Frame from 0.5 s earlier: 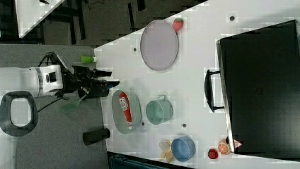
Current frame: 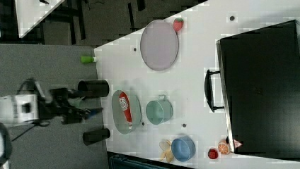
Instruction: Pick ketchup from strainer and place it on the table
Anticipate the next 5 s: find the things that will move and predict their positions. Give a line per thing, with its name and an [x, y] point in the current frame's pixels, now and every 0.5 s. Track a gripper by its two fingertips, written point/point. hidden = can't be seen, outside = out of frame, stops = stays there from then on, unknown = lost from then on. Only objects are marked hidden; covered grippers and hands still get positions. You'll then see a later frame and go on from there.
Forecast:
red ketchup bottle: [126, 108] [126, 108] [126, 108] [126, 108] [125, 108] [125, 109] [124, 109] [106, 107] [87, 101] [111, 82] [135, 62]
black two-finger robot gripper: [93, 93]/[103, 109] [92, 105]/[100, 113] [90, 116]/[97, 117] [102, 118]/[109, 116] [120, 114]/[126, 113] [122, 114]/[128, 113] [124, 113]/[129, 113] [109, 111]/[114, 110] [92, 106]/[96, 105] [115, 88]/[120, 88] [138, 71]/[144, 70]

